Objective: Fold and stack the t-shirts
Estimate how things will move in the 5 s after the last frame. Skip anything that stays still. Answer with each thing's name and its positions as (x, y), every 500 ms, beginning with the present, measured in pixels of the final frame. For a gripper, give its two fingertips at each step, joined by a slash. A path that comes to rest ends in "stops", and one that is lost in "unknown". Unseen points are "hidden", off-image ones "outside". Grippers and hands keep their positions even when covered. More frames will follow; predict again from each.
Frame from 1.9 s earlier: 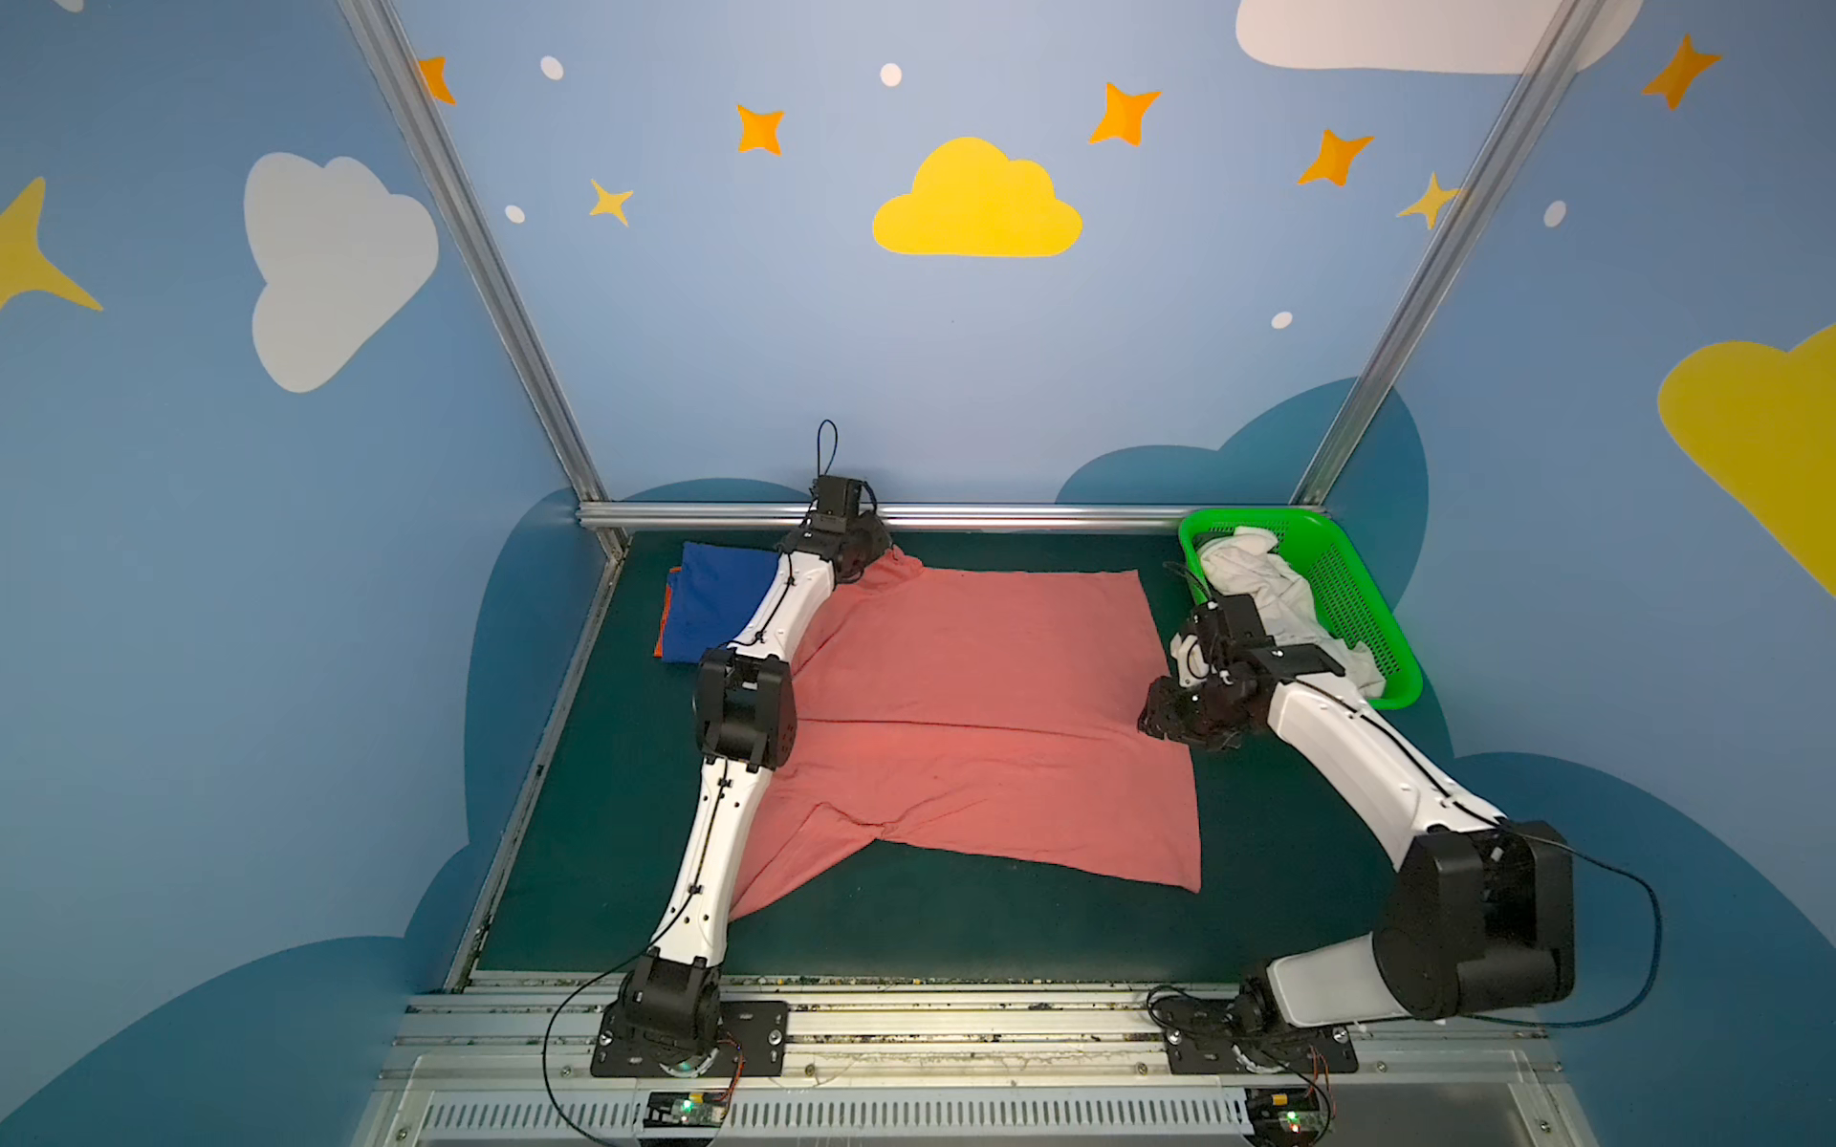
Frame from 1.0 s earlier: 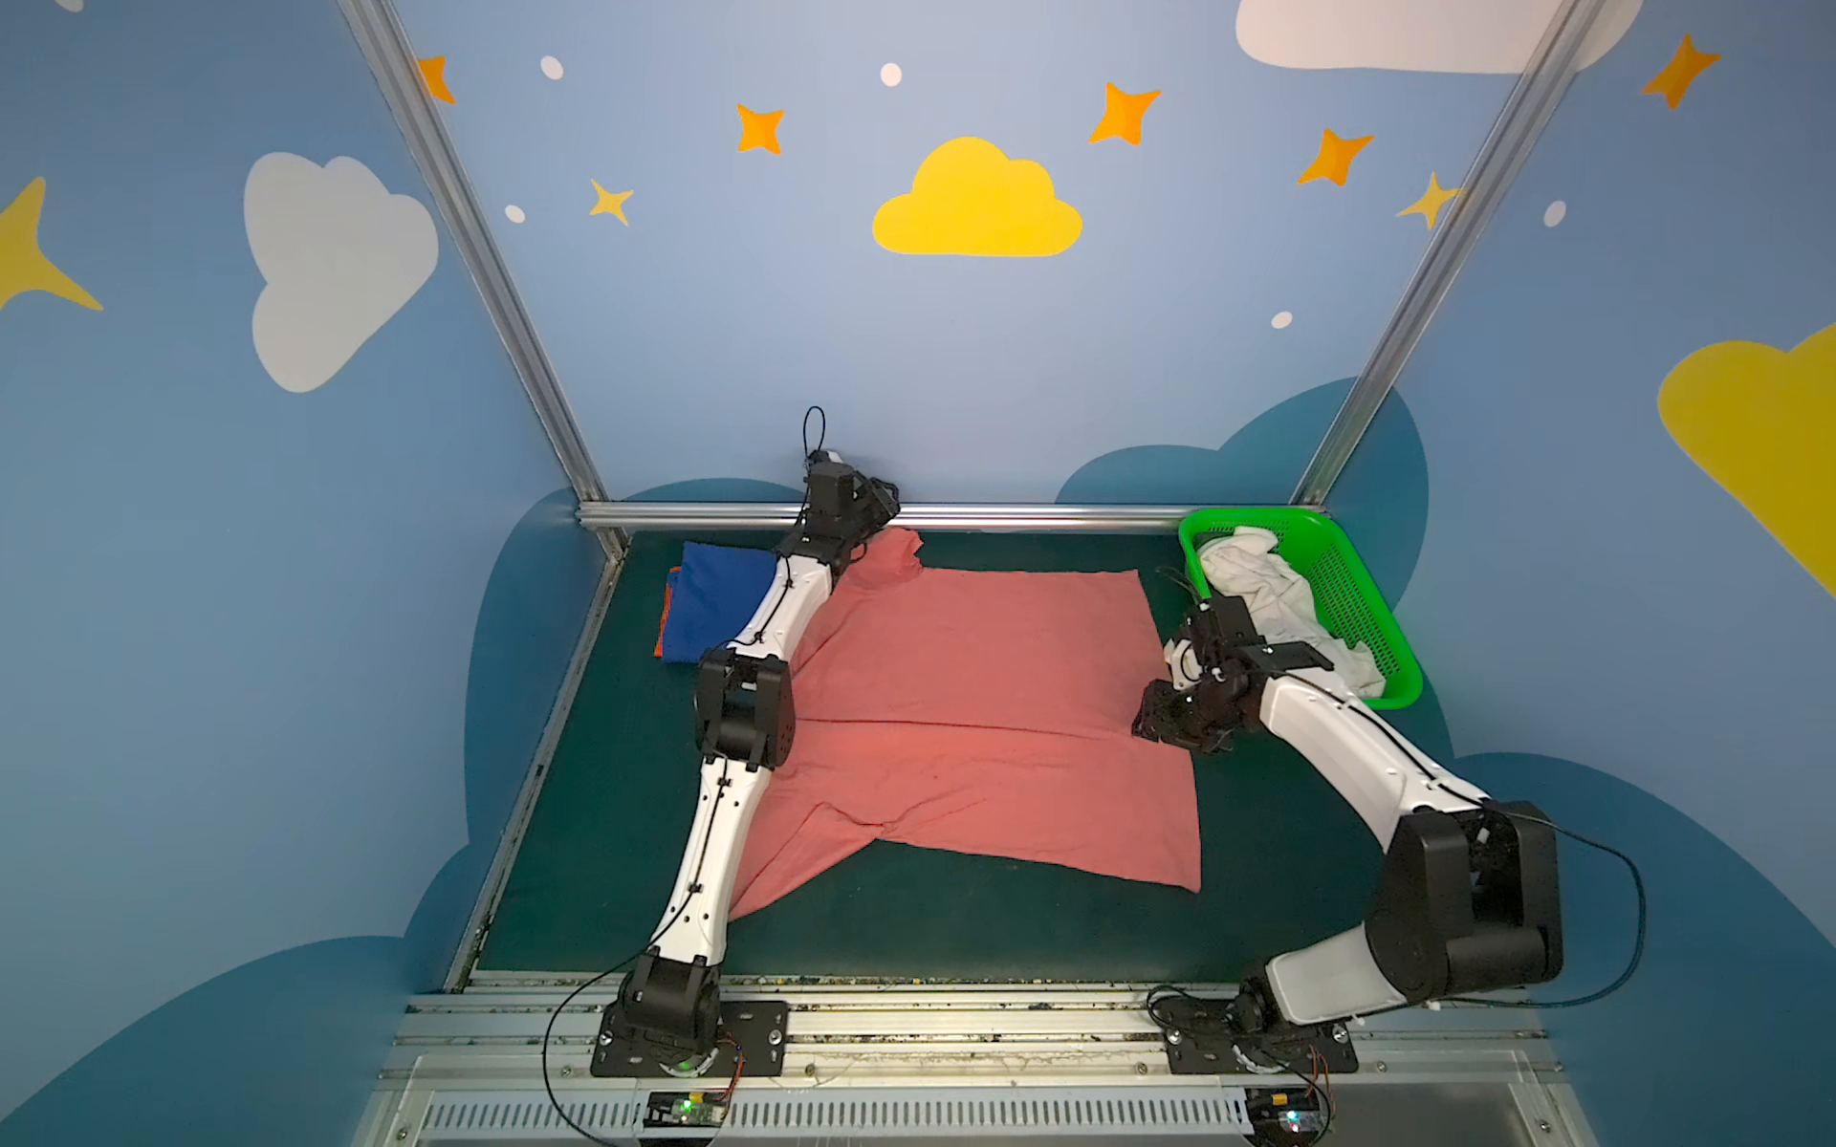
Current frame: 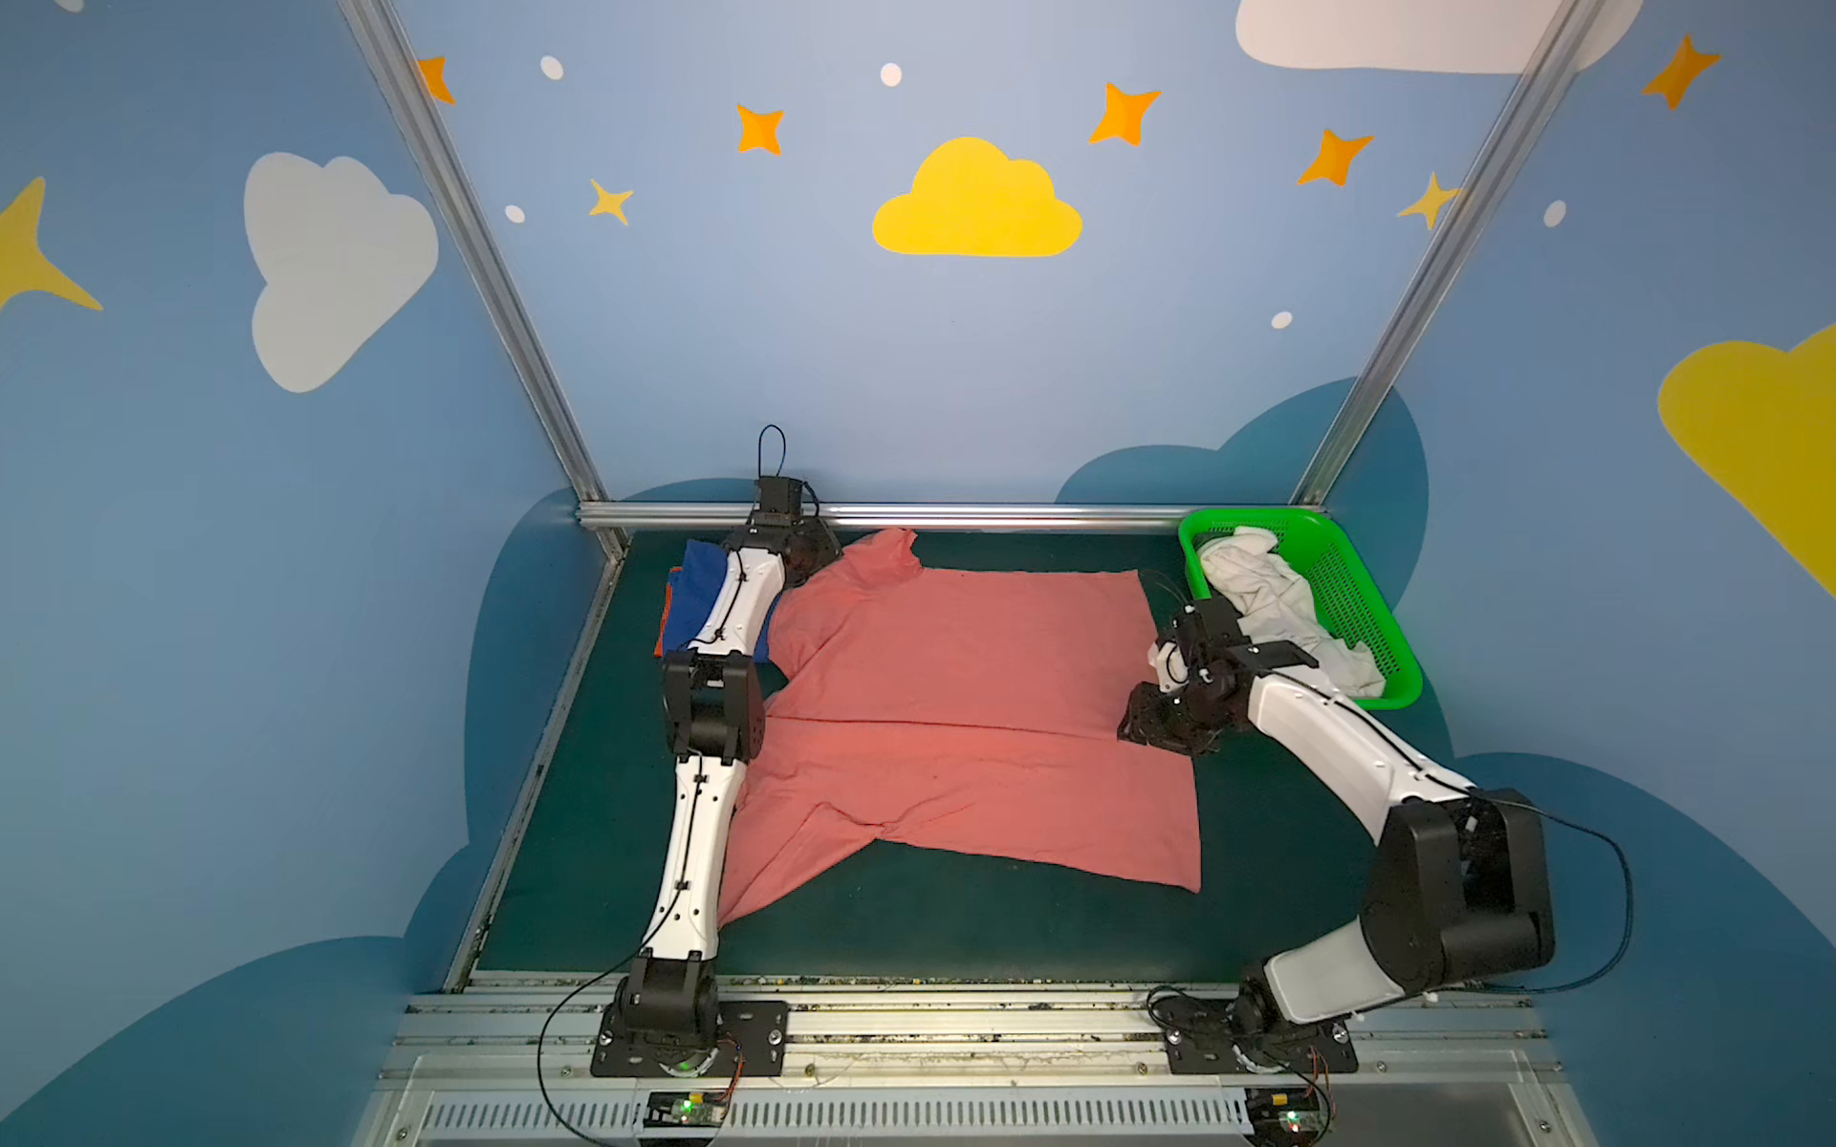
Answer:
robot's left gripper: (815, 558)/(839, 546) (836, 548)/(845, 543) (798, 523)/(839, 505) (772, 593)/(812, 584) (800, 768)/(843, 764) (809, 800)/(842, 798) (821, 815)/(834, 814) (834, 823)/(835, 823) (844, 859)/(844, 859) (854, 902)/(872, 899) (863, 805)/(911, 795)
robot's right gripper: (1120, 733)/(1150, 740) (1119, 734)/(1149, 741) (1089, 730)/(1120, 734) (1044, 741)/(1072, 742) (1063, 762)/(1093, 763) (1070, 764)/(1101, 765) (1072, 770)/(1103, 772) (1076, 777)/(1107, 779) (1078, 788)/(1108, 790) (1080, 795)/(1111, 797) (1076, 755)/(1111, 758)

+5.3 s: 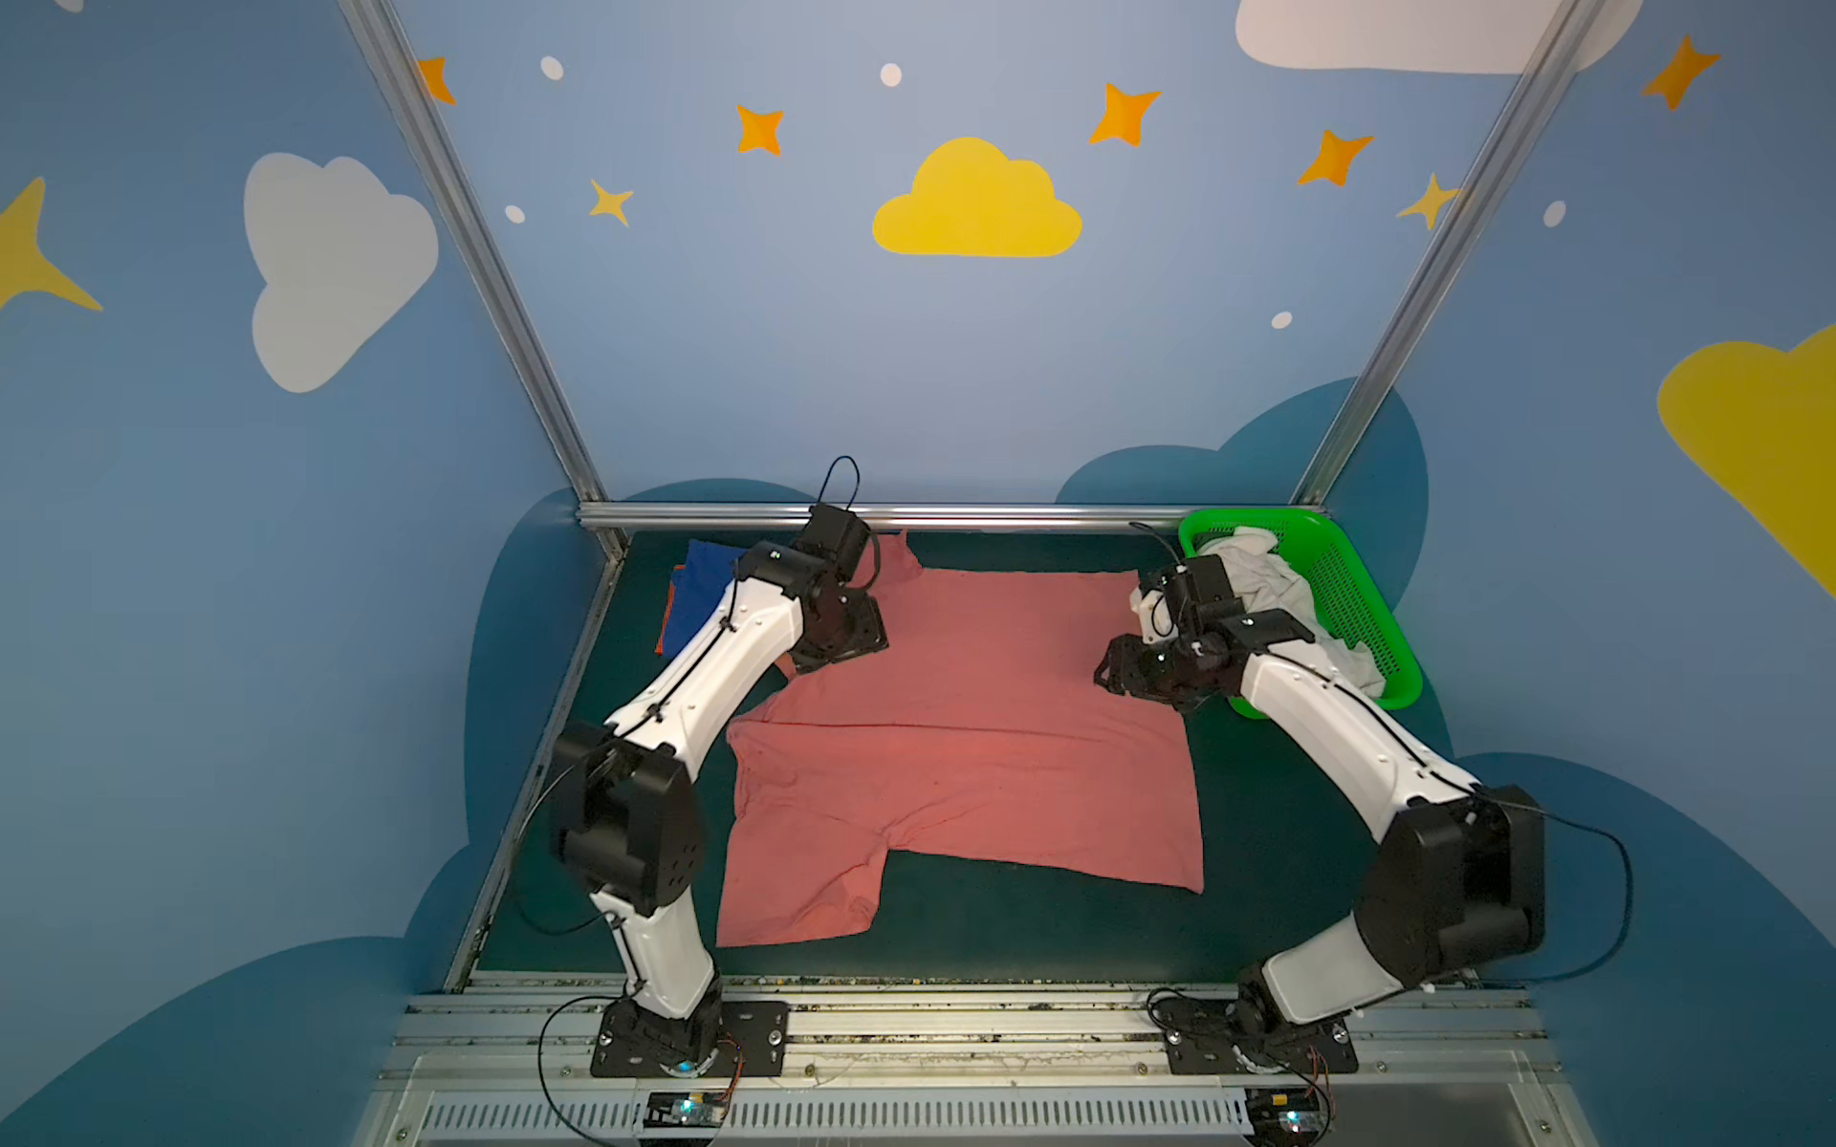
robot's left gripper: (830, 656)/(878, 645) (826, 555)/(867, 557) (803, 562)/(843, 563) (818, 559)/(854, 559) (830, 568)/(841, 567) (829, 545)/(840, 544) (830, 543)/(836, 543) (827, 533)/(828, 533) (817, 556)/(817, 556) (798, 588)/(799, 588) (763, 636)/(806, 636)
robot's right gripper: (1097, 676)/(1129, 682) (1118, 604)/(1135, 609) (1125, 604)/(1145, 609) (1130, 588)/(1158, 595) (1124, 599)/(1153, 608) (1130, 611)/(1138, 613) (1134, 610)/(1134, 610) (1136, 593)/(1136, 593) (1142, 614)/(1142, 614) (1153, 650)/(1153, 650) (1146, 683)/(1171, 685)

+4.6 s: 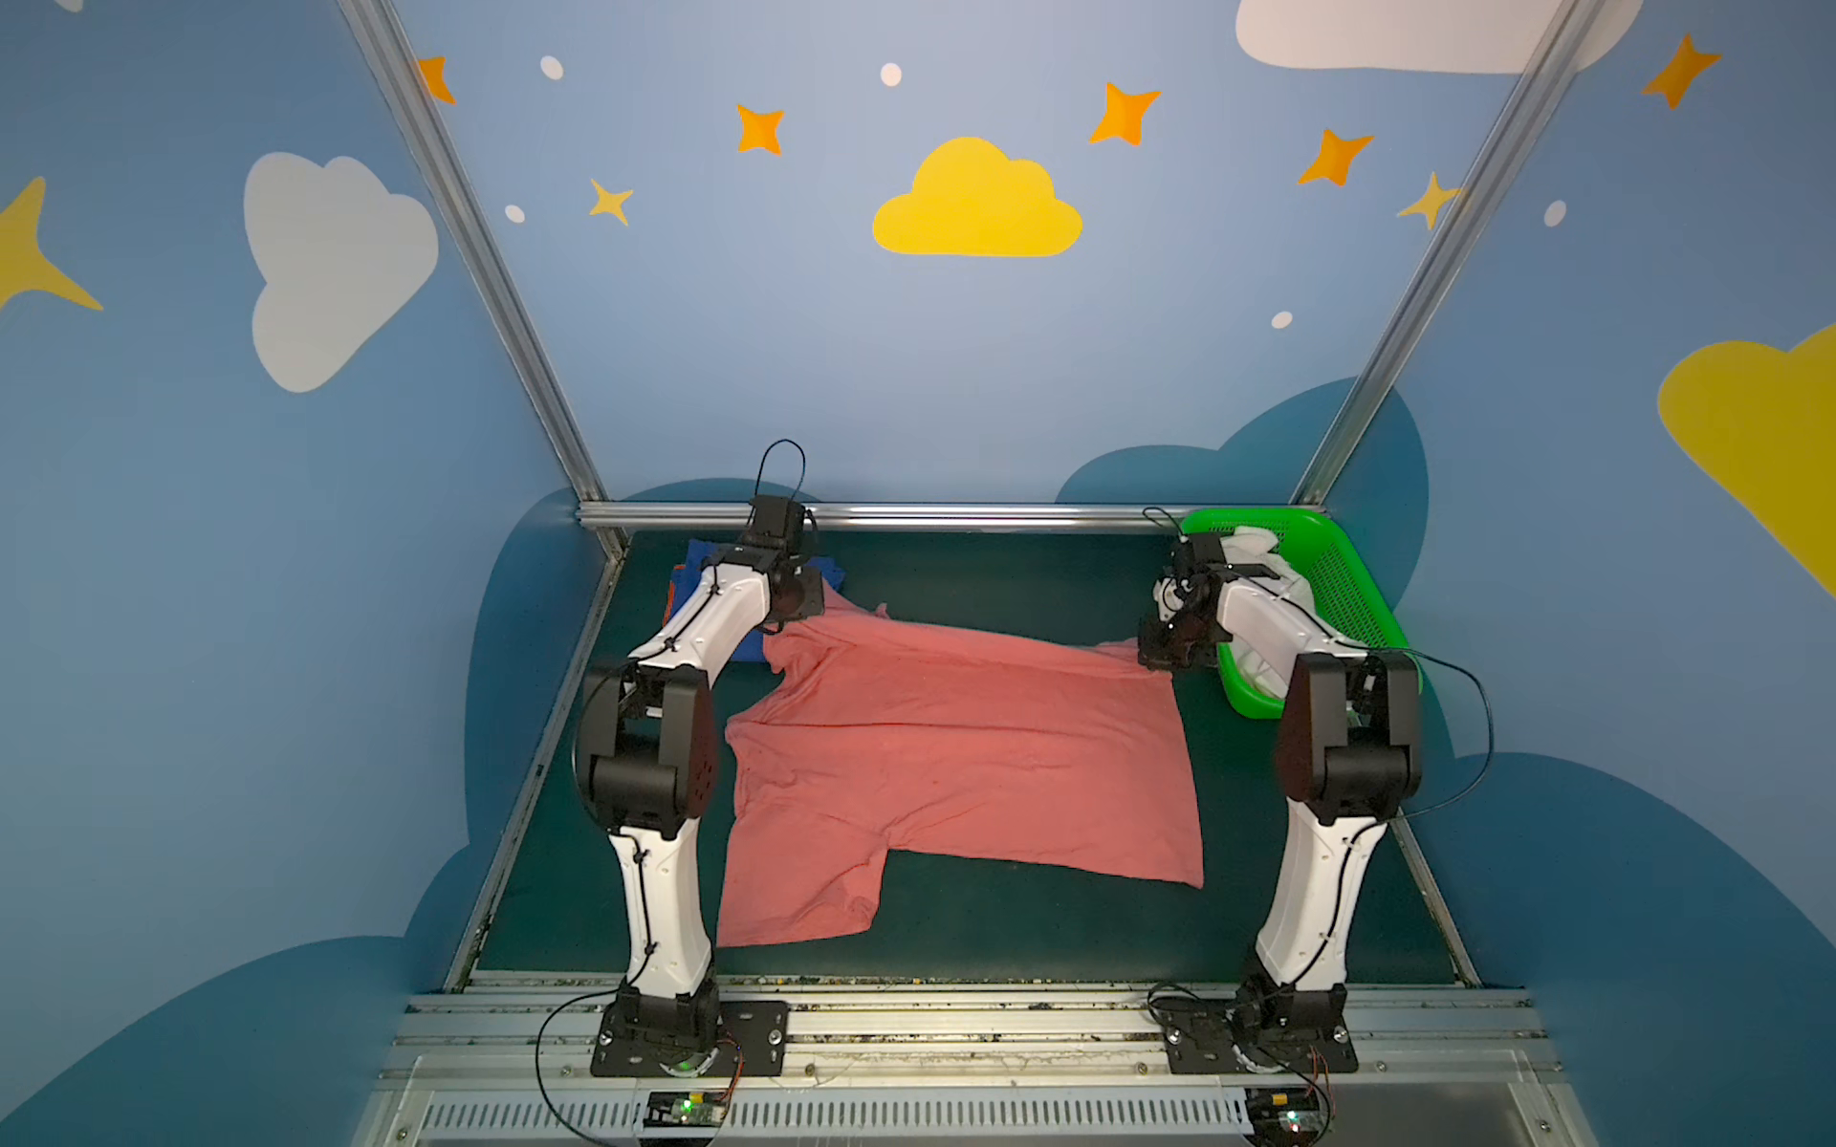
robot's left gripper: (795, 603)/(796, 603) (761, 629)/(807, 628) (781, 576)/(828, 576) (783, 604)/(825, 601) (773, 606)/(812, 591) (793, 602)/(822, 587) (788, 601)/(808, 588) (791, 600)/(803, 592) (791, 595)/(804, 587) (797, 607)/(806, 602) (803, 604)/(803, 604)

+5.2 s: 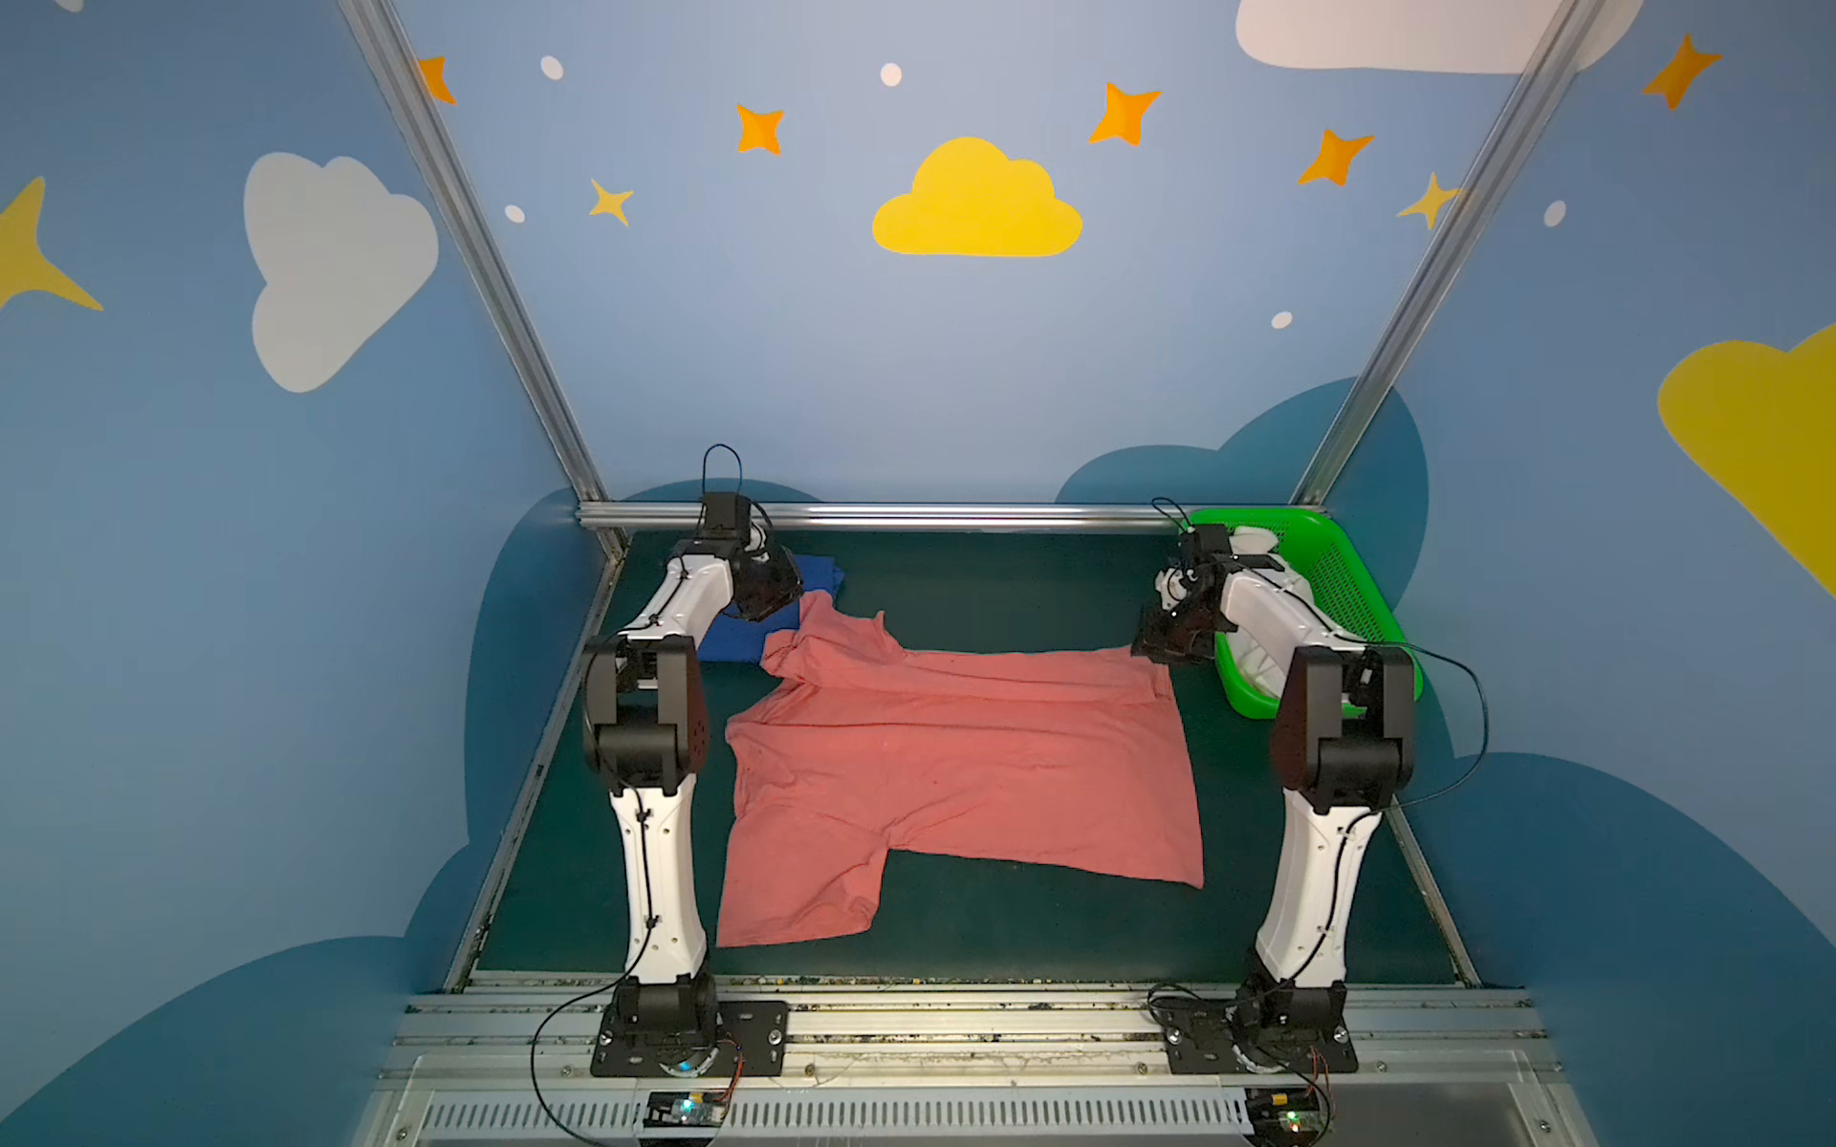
robot's left gripper: (801, 591)/(801, 591) (798, 574)/(798, 574) (794, 571)/(794, 570) (792, 571)/(792, 571) (790, 573)/(790, 573) (787, 559)/(787, 559) (784, 588)/(784, 588) (775, 647)/(775, 647) (760, 693)/(760, 693) (739, 720)/(762, 711) (783, 657)/(833, 645)
robot's right gripper: (1134, 649)/(1159, 655) (1139, 650)/(1164, 656) (1138, 635)/(1159, 639) (1131, 641)/(1148, 646) (1135, 647)/(1136, 647) (1146, 626)/(1146, 626) (1159, 656)/(1159, 656) (1170, 701)/(1170, 701) (1174, 747)/(1174, 747) (1173, 766)/(1191, 771) (1166, 726)/(1190, 732)

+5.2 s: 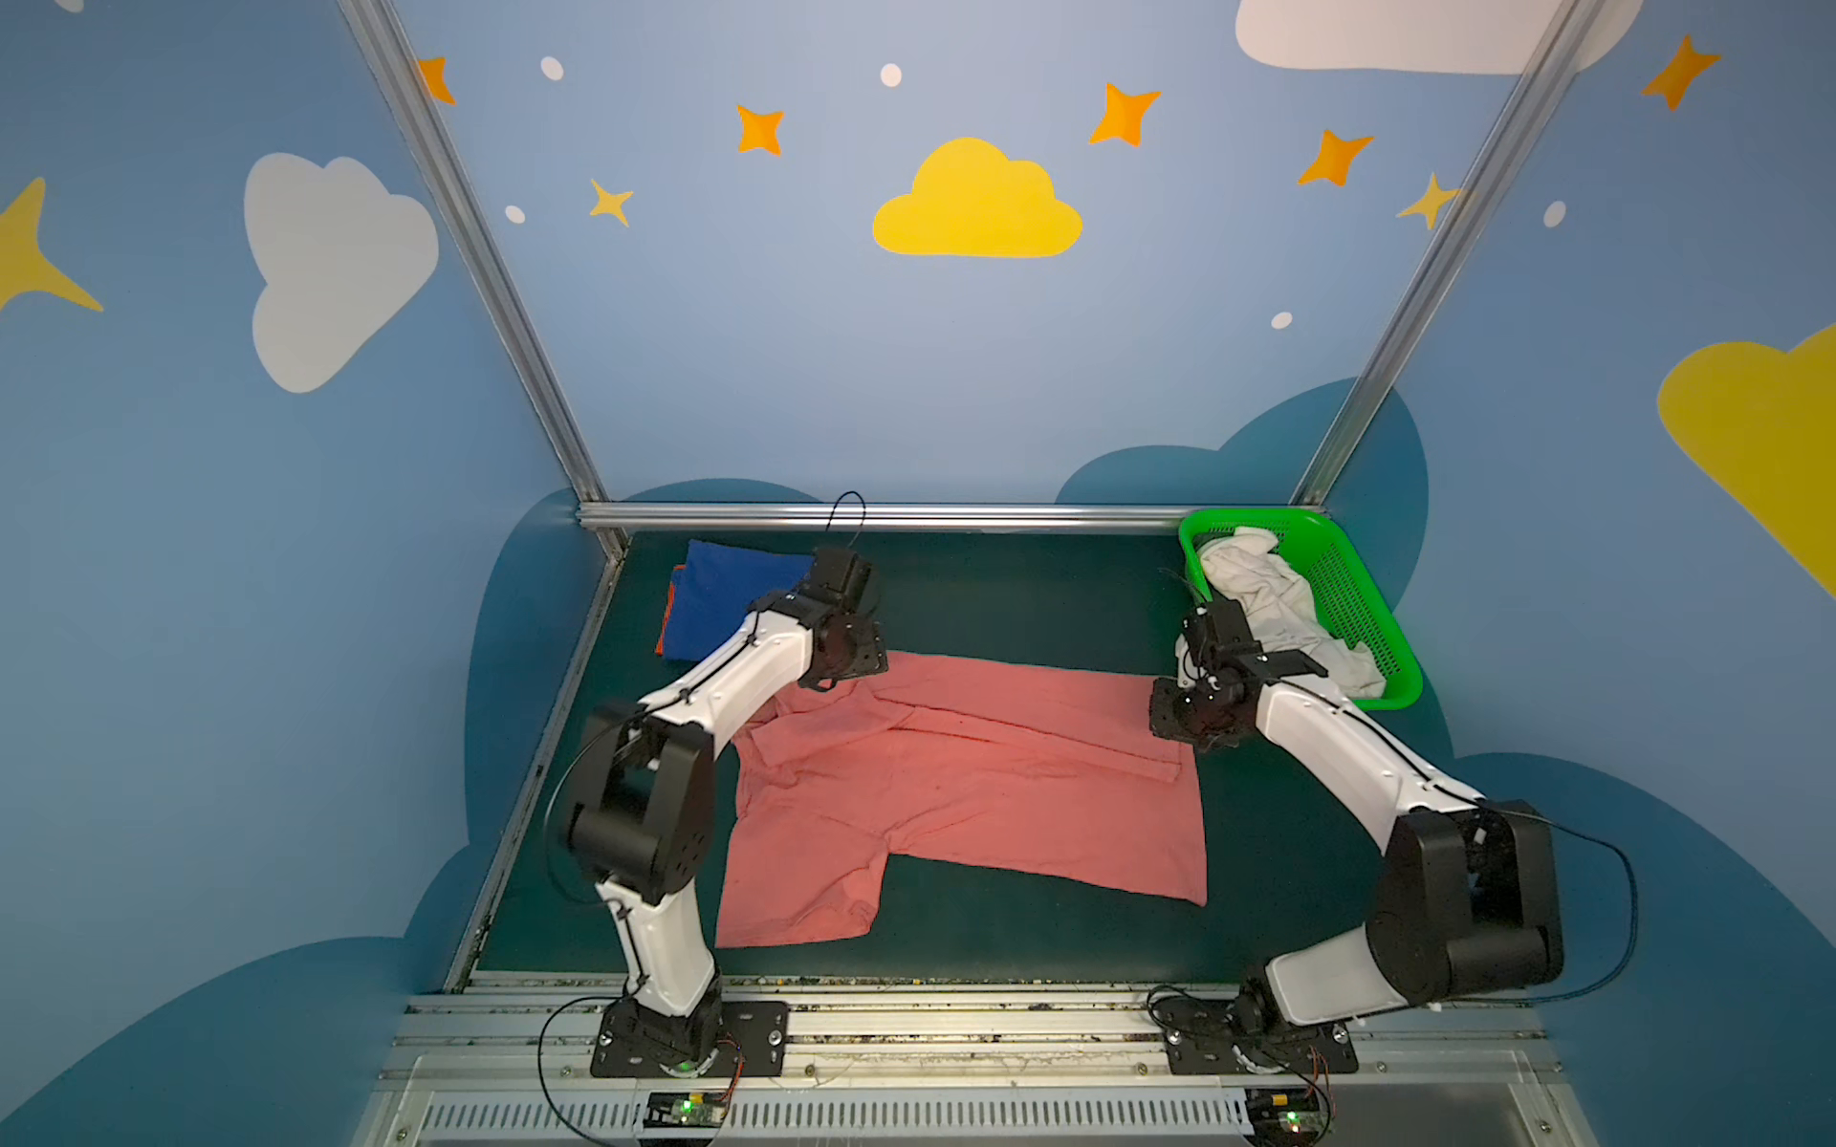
robot's left gripper: (827, 664)/(875, 659) (846, 682)/(867, 682) (862, 694)/(863, 694) (873, 718)/(873, 718) (880, 761)/(883, 761) (889, 789)/(912, 790) (829, 710)/(872, 710) (811, 723)/(840, 725) (815, 755)/(829, 756) (821, 799)/(831, 799) (826, 703)/(837, 703)
robot's right gripper: (1156, 721)/(1179, 726) (1151, 720)/(1175, 723) (1150, 729)/(1172, 732) (1152, 737)/(1173, 741) (1152, 745)/(1173, 748) (1148, 747)/(1170, 751) stops

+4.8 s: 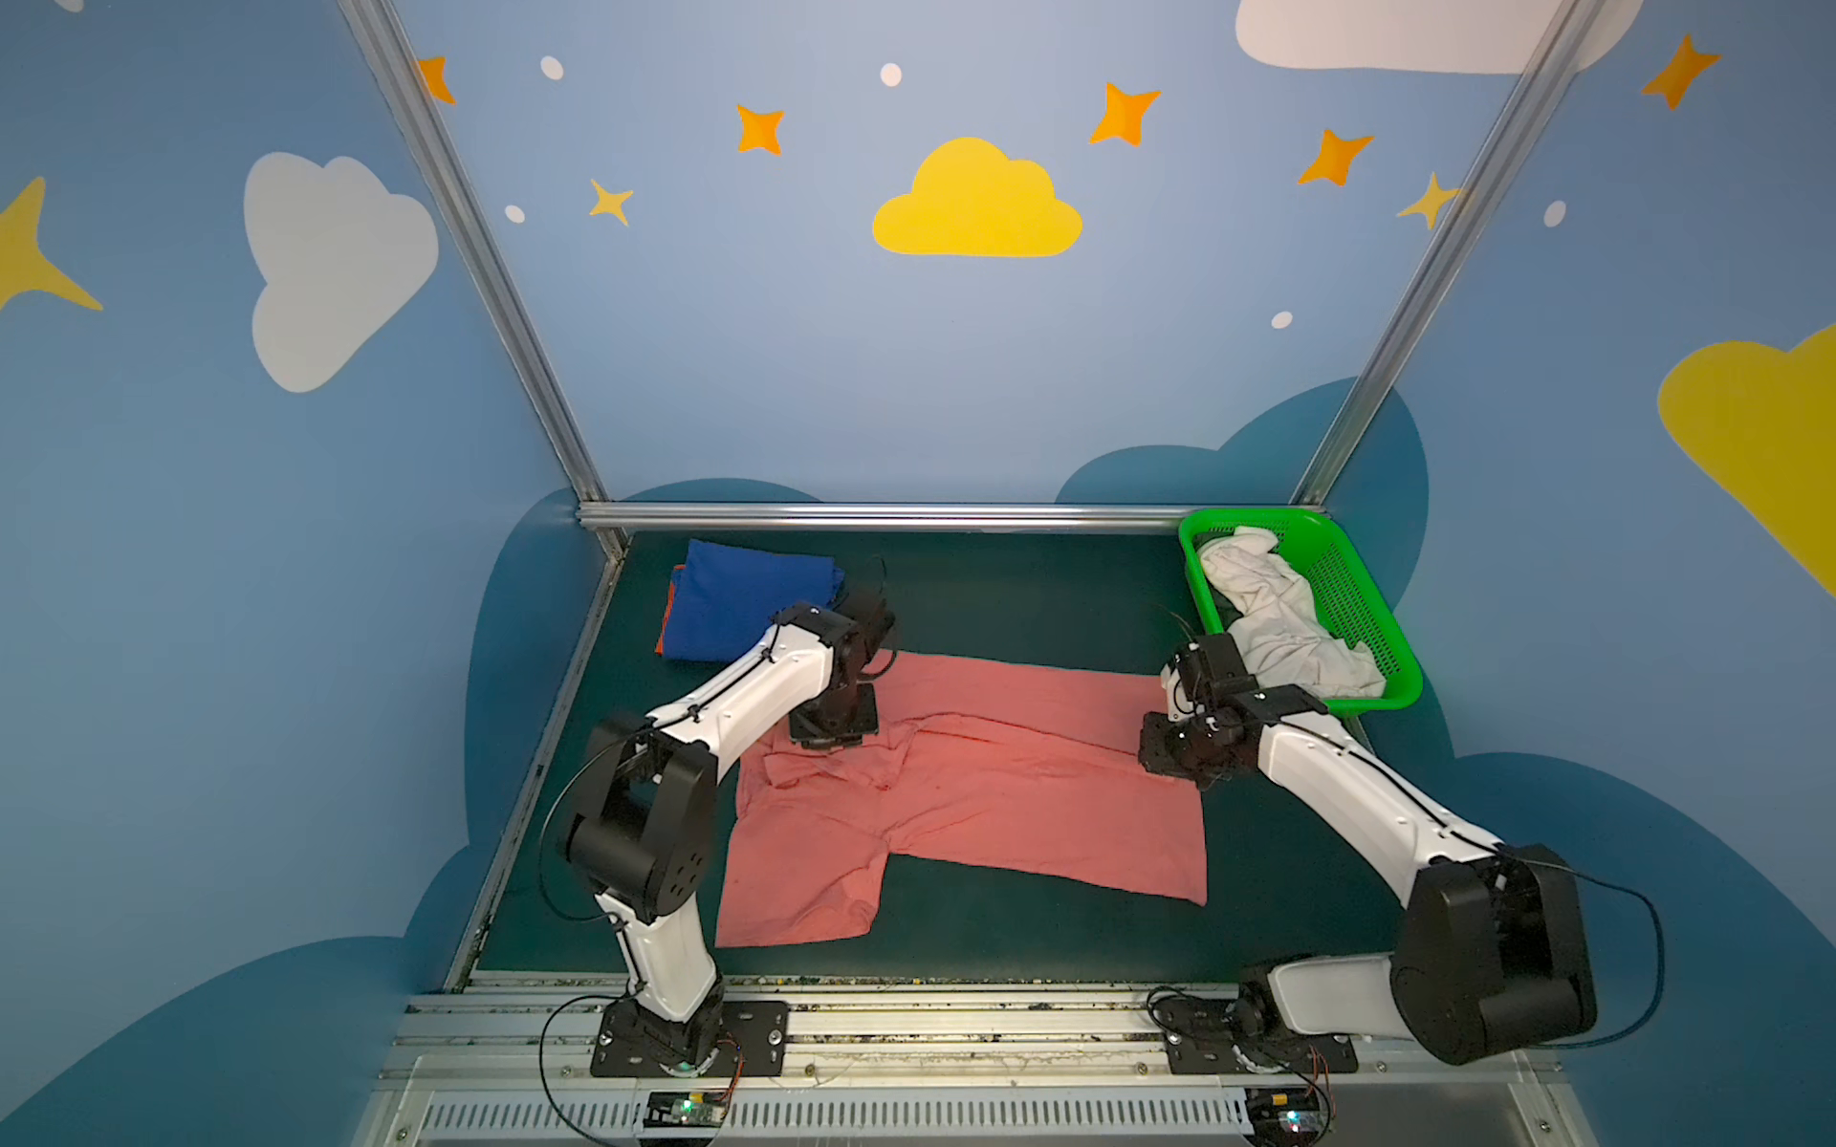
robot's left gripper: (832, 746)/(845, 746) (815, 730)/(826, 731) (808, 765)/(819, 766) (812, 784)/(823, 784) (811, 797)/(823, 797) (817, 713)/(831, 712) (808, 770)/(817, 770) (809, 804)/(820, 803) (803, 785)/(817, 783) (756, 707)/(789, 699) (756, 646)/(797, 636)
robot's right gripper: (1141, 755)/(1161, 758) (1139, 754)/(1160, 758) (1139, 754)/(1159, 758) (1134, 757)/(1154, 760) (1128, 759)/(1148, 761) (1123, 760)/(1143, 762) (1123, 762)/(1143, 764) (1117, 765)/(1137, 766) (1031, 744)/(1044, 743) (901, 784)/(916, 781) (976, 726)/(1001, 726)

